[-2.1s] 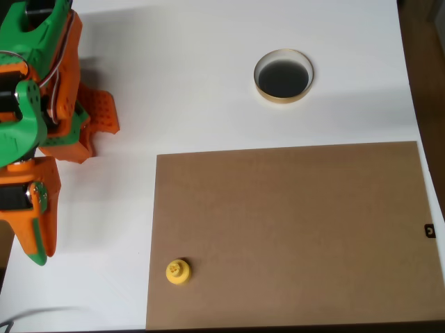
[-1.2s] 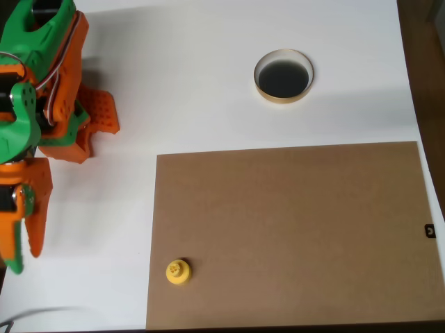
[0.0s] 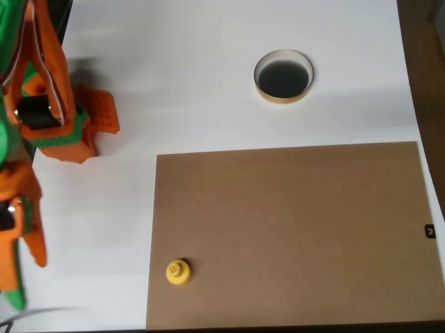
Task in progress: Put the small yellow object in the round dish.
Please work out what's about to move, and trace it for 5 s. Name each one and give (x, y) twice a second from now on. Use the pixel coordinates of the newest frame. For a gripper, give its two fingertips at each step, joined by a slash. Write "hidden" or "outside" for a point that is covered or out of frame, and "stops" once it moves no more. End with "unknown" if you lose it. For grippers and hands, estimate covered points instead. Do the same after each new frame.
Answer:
small yellow peg: (178, 272) (178, 272) (178, 272) (178, 272) hidden hidden hidden hidden (258, 90) (274, 71) (282, 70)
gripper: (42, 264)/(26, 300) (127, 240)/(147, 276) (150, 240)/(173, 274) (163, 250)/(187, 282) (171, 254)/(187, 276) (170, 260)/(178, 271) (184, 229)/(194, 239) (229, 136)/(243, 136) (251, 83)/(265, 79) (270, 65)/(283, 61) (273, 66)/(286, 61)

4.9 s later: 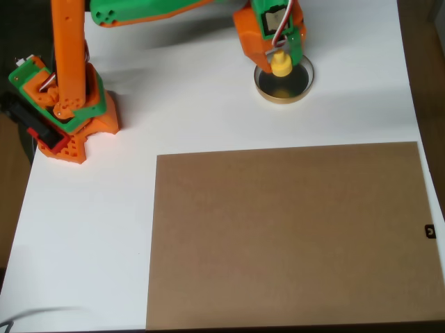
small yellow peg: (281, 64) (284, 81) stops
gripper: (271, 65)/(284, 61) (271, 65)/(299, 55) (248, 104)/(282, 94) (156, 208)/(185, 217) (83, 256)/(90, 278) (36, 259)/(23, 285) (33, 251)/(14, 273) (46, 249)/(47, 254) (32, 251)/(32, 251) (45, 247)/(45, 247) (45, 247)/(45, 247)

